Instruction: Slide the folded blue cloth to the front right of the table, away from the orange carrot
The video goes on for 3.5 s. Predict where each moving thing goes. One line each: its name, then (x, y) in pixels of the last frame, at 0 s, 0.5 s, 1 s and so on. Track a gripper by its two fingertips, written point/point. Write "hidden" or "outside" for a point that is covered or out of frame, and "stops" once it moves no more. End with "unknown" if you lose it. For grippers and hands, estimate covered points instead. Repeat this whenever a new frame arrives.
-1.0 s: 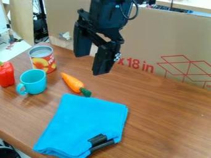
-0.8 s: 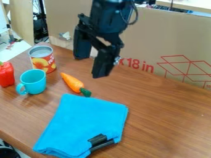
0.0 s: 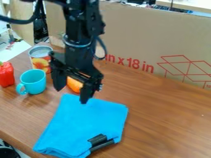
folded blue cloth: (84, 125) (84, 125) (84, 125) (90, 130) (128, 149) (154, 157) (150, 157) (146, 157)
black robot gripper: (59, 90)/(83, 103) (66, 109)/(88, 119) (80, 125)/(104, 135) (90, 135)/(114, 145) (125, 154)/(152, 157) (149, 157)/(178, 157) (134, 145)/(163, 156) (106, 115)/(132, 134)

